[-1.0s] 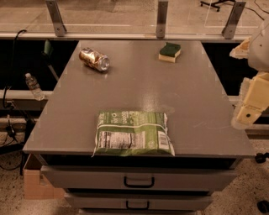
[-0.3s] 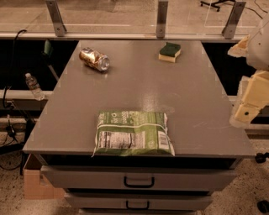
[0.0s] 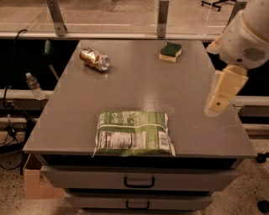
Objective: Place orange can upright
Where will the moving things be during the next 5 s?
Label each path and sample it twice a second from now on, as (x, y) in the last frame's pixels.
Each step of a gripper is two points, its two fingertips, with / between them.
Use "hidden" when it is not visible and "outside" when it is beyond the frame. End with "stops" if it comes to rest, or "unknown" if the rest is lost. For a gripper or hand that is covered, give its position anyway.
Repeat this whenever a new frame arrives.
orange can: (95, 60) (95, 60) (95, 60) (95, 60) (95, 60) (95, 60) (95, 60) (95, 59) (98, 58) (111, 47) (127, 39)
robot gripper: (210, 113)/(207, 50) (163, 98)/(168, 45) (129, 85)/(140, 42) (103, 75)/(118, 41) (76, 65)/(95, 40) (73, 66)/(96, 44) (70, 68)/(97, 48) (72, 67)/(97, 51) (84, 62)/(98, 50) (95, 51)/(107, 39) (111, 40)/(118, 28)

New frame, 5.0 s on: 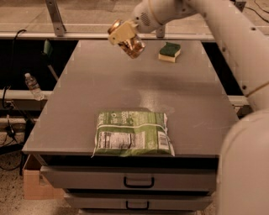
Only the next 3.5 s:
orange can: (127, 39) (154, 45) (172, 53) (175, 63) (177, 69) (179, 73) (185, 74) (185, 74)
robot gripper: (111, 40)/(118, 28) (140, 46)/(144, 33) (159, 56)/(163, 41) (165, 65)/(168, 50) (169, 72)/(171, 56) (171, 77)/(173, 60) (183, 90)/(177, 55) (203, 83)/(200, 45)

